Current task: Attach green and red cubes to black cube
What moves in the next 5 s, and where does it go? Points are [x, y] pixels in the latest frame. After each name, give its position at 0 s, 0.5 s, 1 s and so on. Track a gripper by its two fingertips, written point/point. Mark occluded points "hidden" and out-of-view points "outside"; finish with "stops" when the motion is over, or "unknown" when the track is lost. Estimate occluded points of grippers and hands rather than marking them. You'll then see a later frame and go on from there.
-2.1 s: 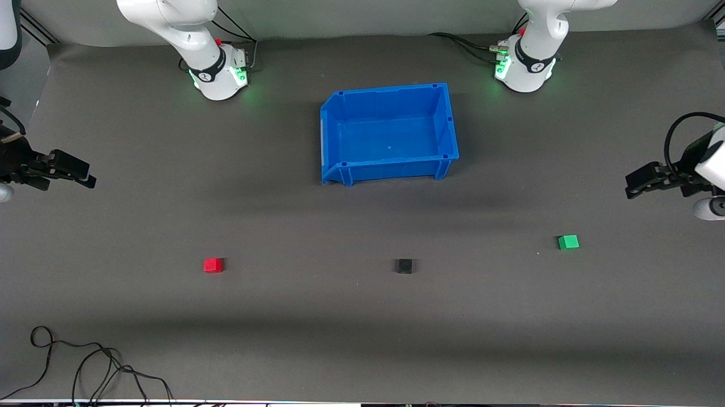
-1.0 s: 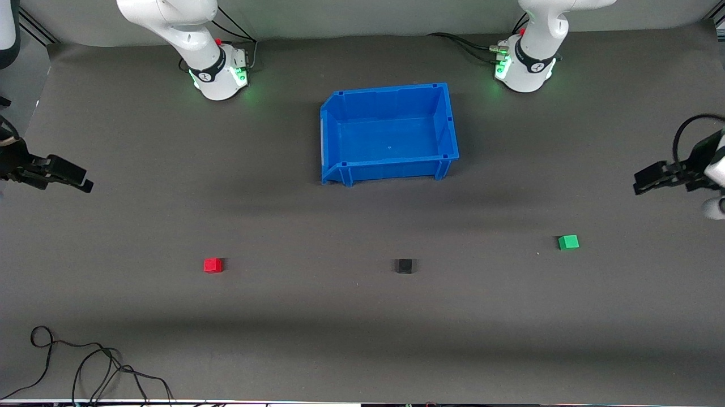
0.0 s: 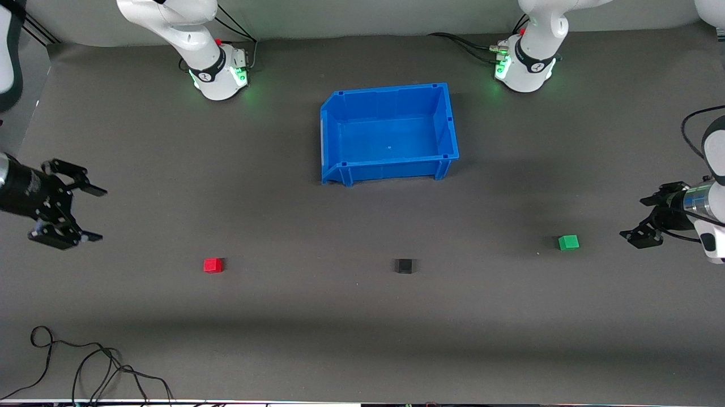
red cube: [213, 265] [213, 265] [213, 265] [213, 265] [213, 265] [213, 265] [213, 265] [213, 266] [213, 272] [244, 277] [300, 278]
green cube: [569, 242] [569, 242] [569, 242] [569, 242] [569, 242] [569, 242] [569, 243] [569, 247] [570, 247] [560, 249] [526, 255]
robot's left gripper: [622, 235]/[640, 205] [620, 248]/[619, 213] [590, 258]/[583, 227] [587, 265]/[579, 237] [576, 260]/[569, 233] [577, 259]/[570, 233] [572, 255]/[568, 237] [571, 257]/[568, 244] [578, 253]/[576, 239] [559, 254]/[557, 240] [530, 264]/[527, 250]
robot's right gripper: [105, 197]/[101, 238] [145, 225]/[142, 265] [180, 250]/[179, 284] [198, 247]/[198, 278] [205, 251]/[204, 280] [208, 252]/[206, 281] [211, 254]/[210, 279] [213, 262]/[212, 274] [211, 267]/[210, 280] [233, 274]/[232, 287] [300, 272]/[299, 286]

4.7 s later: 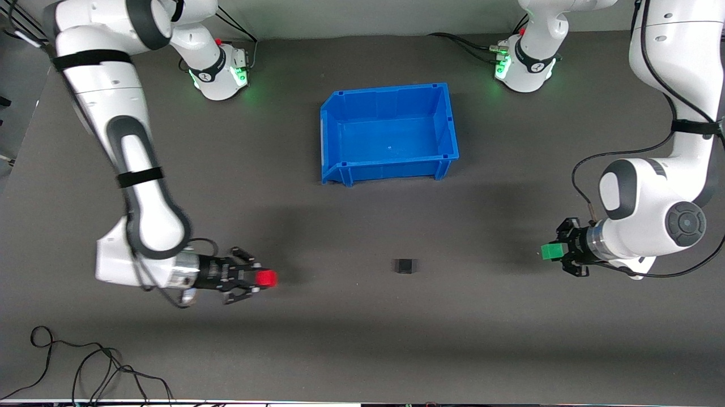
red cube: [265, 278] [328, 277] [371, 272] [375, 268] [381, 269] [389, 267] stops
green cube: [552, 251] [505, 258] [465, 270] [450, 270] [438, 272] [428, 275] [422, 272] [420, 272] [418, 269] [415, 265] [413, 263]
robot's left gripper: [553, 259]/[551, 245] [506, 267]/[504, 253] [466, 278]/[464, 265] [451, 277]/[448, 264] [439, 279]/[436, 266] [429, 281]/[426, 268] [422, 279]/[420, 266] [421, 278]/[418, 265] [421, 277]/[419, 264] [416, 271]/[415, 258] [416, 277]/[414, 249]
robot's right gripper: [264, 273]/[263, 287] [329, 272]/[327, 286] [373, 267]/[370, 280] [376, 263]/[373, 276] [382, 265]/[379, 277] [389, 263]/[387, 276] [391, 261]/[389, 274] [392, 259]/[391, 272] [393, 259]/[391, 271] [394, 255]/[392, 276] [394, 251]/[390, 280]

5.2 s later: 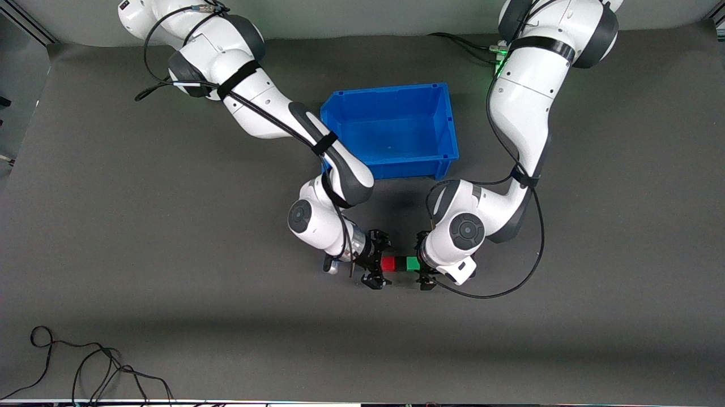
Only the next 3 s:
robot's left gripper: [417, 280]/[416, 249] [460, 275]/[464, 242] [550, 261]/[570, 229] [633, 215]/[676, 198] [640, 182]/[688, 173] [630, 191]/[680, 185] [625, 190]/[674, 186]
robot's right gripper: [392, 253]/[388, 283] [357, 264]/[355, 297] [275, 259]/[281, 293] [186, 231]/[207, 260] [81, 203]/[114, 219] [31, 194]/[74, 195] [36, 182]/[80, 180]

